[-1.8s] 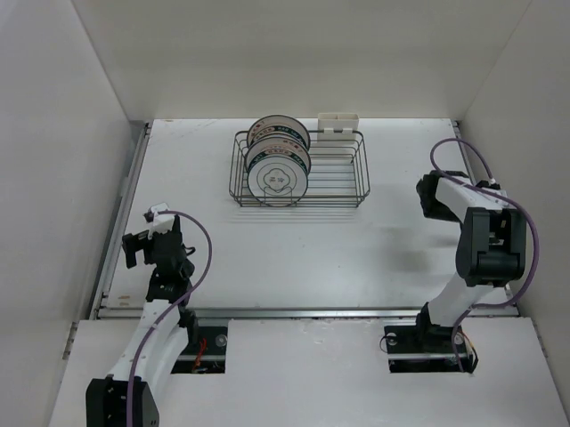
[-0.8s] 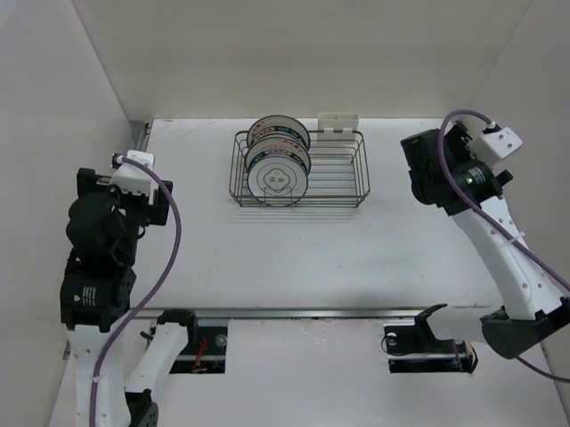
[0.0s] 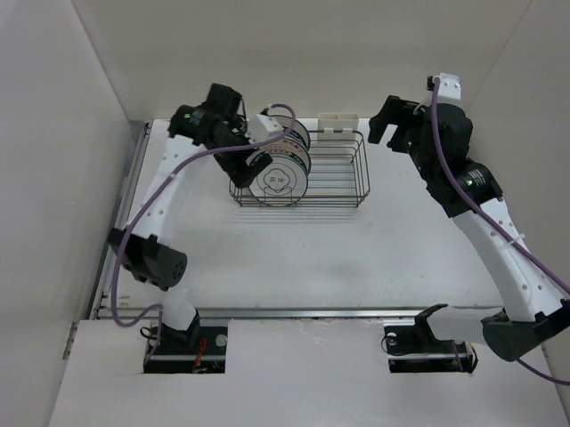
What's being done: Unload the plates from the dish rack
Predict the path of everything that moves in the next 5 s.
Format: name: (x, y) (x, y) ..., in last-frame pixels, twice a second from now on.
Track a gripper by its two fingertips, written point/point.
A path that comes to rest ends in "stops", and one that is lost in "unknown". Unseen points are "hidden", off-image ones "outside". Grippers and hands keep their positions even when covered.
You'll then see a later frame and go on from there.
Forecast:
white plate with thin dark rim: (278, 181) (278, 181) (278, 180) (276, 174) (277, 161) (260, 232) (251, 255) (250, 258) stops
green-rimmed plate: (279, 173) (279, 173) (279, 173) (279, 173) (279, 173) (279, 173) (279, 173) (279, 173) (279, 173) (274, 167) (274, 137)
robot's left gripper: (231, 157)/(250, 184) (274, 154)/(284, 168) (277, 164)/(280, 168) (274, 160)/(277, 164) (266, 140)/(268, 142) (254, 221)/(255, 223) (237, 238)/(239, 239) (238, 240)/(241, 241) (232, 239)/(238, 242) (228, 236)/(238, 241) (228, 223)/(241, 230)
robot's right gripper: (374, 118)/(410, 125) (342, 124)/(374, 123) (337, 122)/(369, 121) (334, 126)/(365, 123) (339, 117)/(370, 113) (332, 115)/(361, 112) (307, 142)/(324, 139) (294, 157)/(307, 152) (291, 165)/(303, 159) (298, 159)/(298, 159) (304, 134)/(305, 133)

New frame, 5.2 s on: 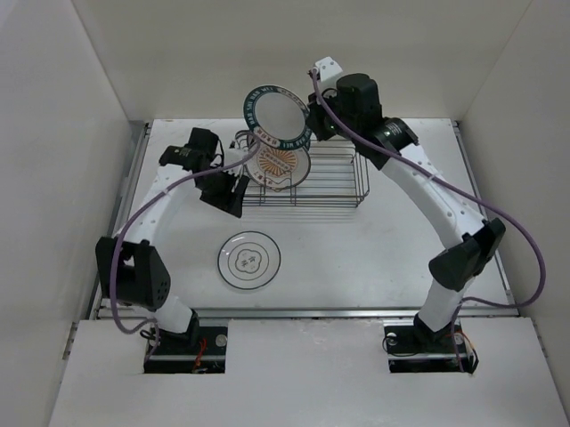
green-rimmed plate: (278, 117) (259, 200) (249, 252) (249, 261) stops
large orange sunburst plate: (278, 162) (278, 162) (278, 162) (278, 162) (278, 162) (278, 162) (278, 162) (276, 152) (285, 133) (315, 169) (321, 235)
wire dish rack: (299, 167) (299, 167) (299, 167) (299, 167) (299, 167) (299, 167) (299, 167) (294, 170) (290, 175) (290, 175) (297, 169)
robot's left gripper: (225, 208)/(240, 214) (145, 186)/(181, 184) (140, 198)/(176, 197) (140, 199)/(176, 199) (141, 199)/(178, 199) (158, 195)/(191, 197) (164, 194)/(195, 198) (163, 192)/(194, 195) (183, 174)/(213, 179) (217, 179)/(228, 180) (232, 187)/(234, 186)
robot's right gripper: (308, 120)/(309, 120) (280, 214)/(280, 214) (274, 241)/(274, 241) (275, 250)/(280, 247) (263, 219)/(278, 207) (294, 125)/(310, 118) (286, 146)/(295, 141) (291, 149)/(292, 148) (306, 129)/(307, 128) (342, 162)/(343, 162) (346, 232)/(348, 231)

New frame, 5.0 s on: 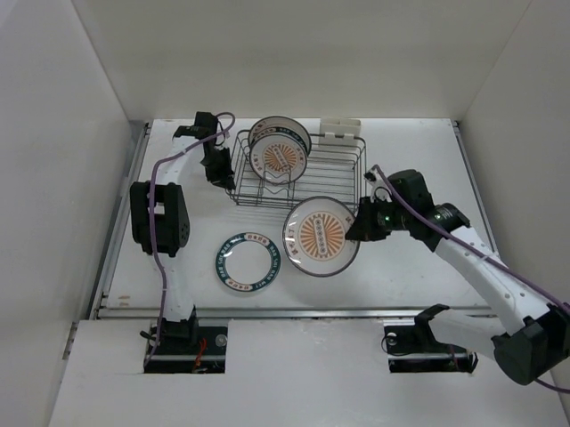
large orange sunburst plate: (322, 237) (318, 260) stops
small orange sunburst plate: (278, 158) (273, 157) (272, 154) (273, 153) (273, 153) (273, 153) (274, 150) (276, 147) (273, 133) stops
robot's left gripper: (232, 188)/(234, 188) (232, 192)/(234, 191) (229, 187)/(232, 187) (227, 188)/(234, 187) (222, 159)/(238, 161) (257, 127)/(264, 131) (258, 134)/(262, 137) (259, 132)/(263, 134) (253, 115)/(255, 116) (241, 120)/(249, 125) (247, 138)/(254, 142)
robot's right gripper: (346, 236)/(347, 235) (342, 255)/(343, 255) (343, 261)/(346, 262) (341, 252)/(361, 259) (348, 220)/(374, 225) (345, 202)/(371, 206) (344, 205)/(371, 210) (339, 201)/(365, 205) (337, 197)/(363, 201) (328, 196)/(353, 197) (328, 197)/(352, 198)

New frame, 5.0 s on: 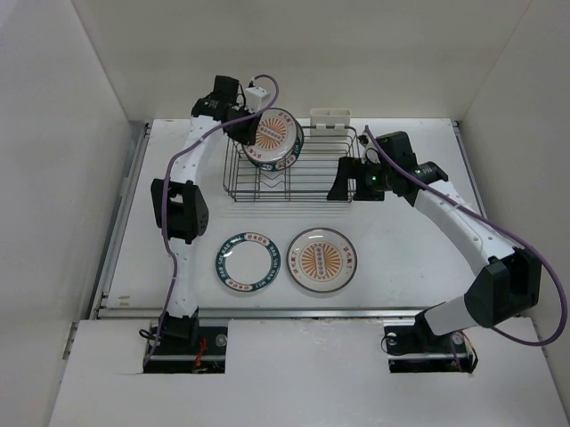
small orange sunburst plate: (270, 135) (265, 118) (257, 170) (253, 241) (251, 250) (249, 257) (249, 262) stops
robot's left gripper: (249, 139)/(254, 142) (248, 126)/(250, 128) (237, 172)/(238, 174) (238, 235)/(238, 237) (230, 243)/(231, 247) (230, 235)/(233, 252) (231, 233)/(235, 250) (207, 178)/(230, 183) (220, 175)/(234, 175) (229, 170)/(232, 170) (229, 169)/(233, 169)
robot's right gripper: (328, 197)/(353, 198) (329, 198)/(354, 198) (326, 187)/(351, 188) (321, 191)/(345, 191) (321, 195)/(345, 195) (321, 195)/(345, 195) (308, 155)/(332, 153) (287, 135)/(308, 131) (279, 137)/(293, 133) (280, 135)/(294, 130) (282, 127)/(296, 122)

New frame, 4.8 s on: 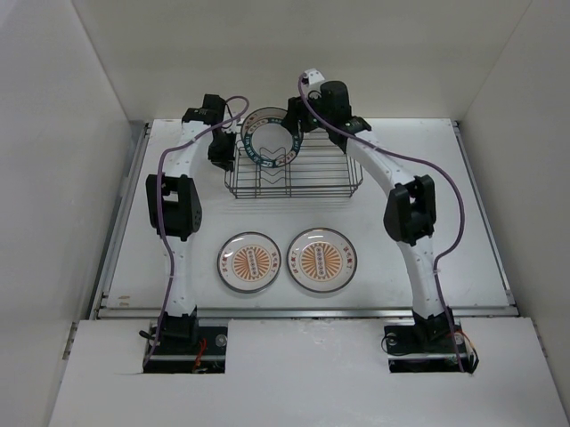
green-rimmed plate: (272, 142) (272, 141) (275, 129) (278, 116) (273, 174) (259, 235) (251, 256) (251, 259) stops
robot's right gripper: (282, 123)/(297, 117) (283, 134)/(295, 130) (290, 134)/(293, 133) (294, 112)/(295, 112) (300, 144)/(301, 143) (266, 242)/(267, 242) (263, 236)/(267, 234) (260, 228)/(276, 216) (260, 229)/(275, 218) (283, 95)/(309, 83) (278, 131)/(297, 120)

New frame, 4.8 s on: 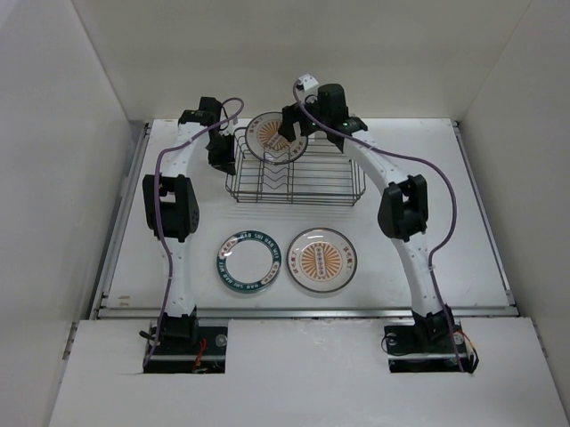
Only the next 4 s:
large orange sunburst plate: (277, 138) (276, 137) (282, 116) (297, 126) (312, 232) (318, 260) stops
robot's left gripper: (233, 174)/(235, 174) (233, 174)/(235, 174) (235, 174)/(237, 174) (237, 174)/(239, 173) (237, 170)/(239, 169) (234, 169)/(236, 168) (234, 169)/(236, 169) (234, 169)/(236, 169) (215, 167)/(242, 163)
robot's right gripper: (279, 131)/(299, 119) (287, 124)/(292, 122) (293, 110)/(297, 108) (327, 84)/(327, 84) (336, 212)/(336, 212) (342, 240)/(343, 240) (338, 242)/(343, 242) (346, 232)/(358, 233) (390, 165)/(422, 173)

